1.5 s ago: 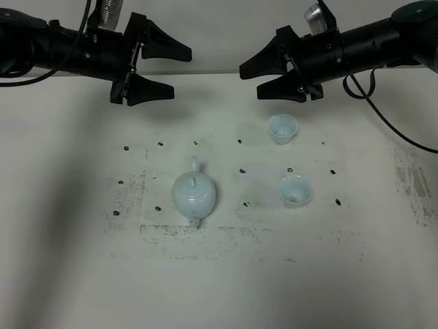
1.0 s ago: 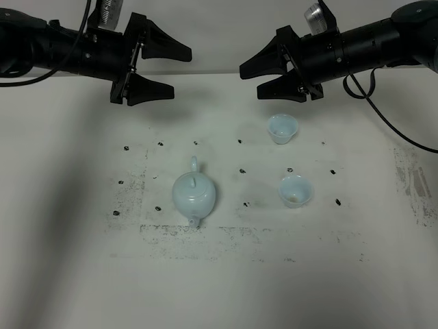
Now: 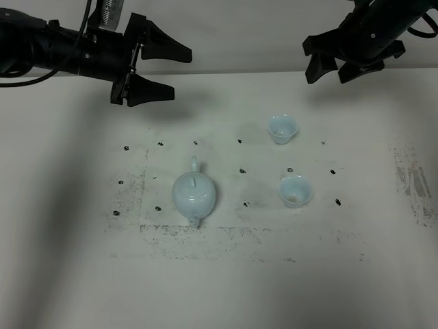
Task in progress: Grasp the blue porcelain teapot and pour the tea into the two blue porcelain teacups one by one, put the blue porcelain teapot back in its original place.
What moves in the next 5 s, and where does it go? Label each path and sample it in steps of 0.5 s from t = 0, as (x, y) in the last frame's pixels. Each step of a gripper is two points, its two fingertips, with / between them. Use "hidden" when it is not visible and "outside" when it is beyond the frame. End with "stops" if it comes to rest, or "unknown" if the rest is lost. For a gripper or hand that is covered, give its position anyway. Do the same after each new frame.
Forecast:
left gripper: (192, 56)/(174, 94) (192, 60)/(174, 97) (192, 65)/(173, 101) (192, 67)/(172, 103) (192, 68)/(172, 103) (189, 68)/(169, 103) (120, 71)/(89, 97) (107, 86)/(58, 92) (129, 105)/(78, 99) (171, 124)/(127, 112) (214, 144)/(175, 125)

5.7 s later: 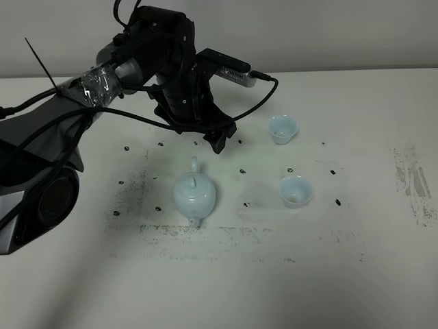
blue porcelain teapot: (194, 195) (194, 195) (194, 195) (194, 195) (194, 195) (192, 196) (189, 198) (189, 198) (187, 199) stops
left gripper: (218, 152)/(180, 132) (219, 151)/(180, 133) (207, 164)/(167, 143) (208, 169)/(170, 148) (202, 171)/(166, 150) (190, 173)/(156, 149) (179, 175)/(147, 149) (173, 178)/(141, 151) (167, 181)/(137, 154) (161, 184)/(133, 156) (157, 190)/(129, 160)

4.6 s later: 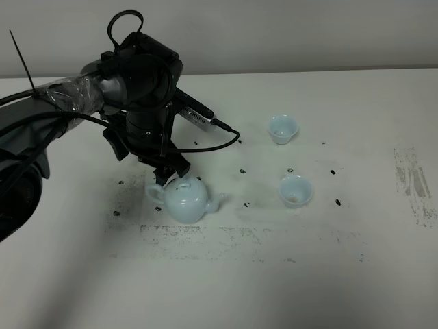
left gripper: (160, 185)/(132, 156) (156, 191)/(128, 161) (152, 197)/(124, 166) (150, 204)/(122, 173) (150, 227)/(124, 194) (147, 225)/(126, 195) (150, 221)/(133, 196) (153, 219)/(138, 198) (155, 219)/(141, 199) (158, 218)/(144, 200) (160, 219)/(146, 201)

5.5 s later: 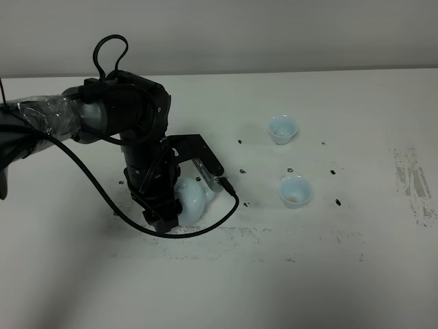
blue porcelain teapot: (183, 202) (184, 202) (184, 202) (184, 202) (184, 201) (185, 198) (184, 197) (183, 197) (184, 196) (188, 194) (191, 192)
left gripper: (162, 221)/(149, 202) (161, 219)/(149, 202) (160, 218)/(150, 203) (159, 217)/(150, 203) (156, 214)/(152, 206) (155, 211)/(153, 207) (155, 209)/(153, 206) (154, 208)/(152, 205) (156, 207)/(154, 203) (159, 204)/(157, 201) (163, 202)/(161, 199)

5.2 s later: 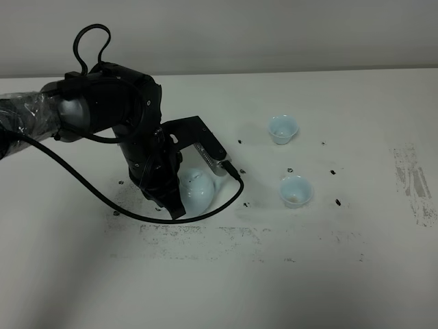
blue porcelain teapot: (192, 192) (195, 181) (193, 166) (184, 143) (177, 113) (192, 111) (207, 109) (219, 108) (225, 115) (236, 114) (232, 109)
left gripper: (164, 202)/(162, 198) (167, 191)/(165, 187) (164, 176)/(162, 173) (157, 151)/(155, 147) (152, 121)/(150, 118) (167, 116)/(165, 112) (182, 111)/(181, 107) (194, 108)/(193, 104) (201, 115)/(199, 111) (212, 113)/(210, 109) (208, 107)/(207, 103)

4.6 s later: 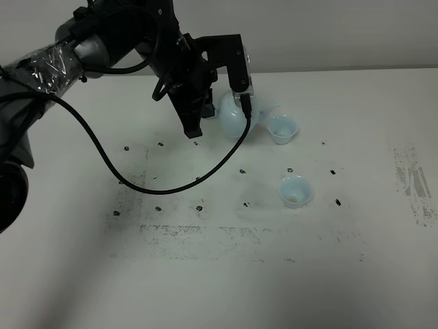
blue porcelain teapot: (238, 113) (231, 108) (223, 103) (227, 104) (235, 106) (243, 108) (247, 105) (251, 101) (252, 95) stops
left gripper: (214, 112)/(213, 108) (207, 106)/(205, 101) (199, 99)/(198, 95) (204, 100)/(203, 95) (213, 102)/(212, 97) (221, 104)/(221, 100) (226, 100)/(226, 96) (230, 95)/(230, 91) (231, 89)/(231, 85) stops

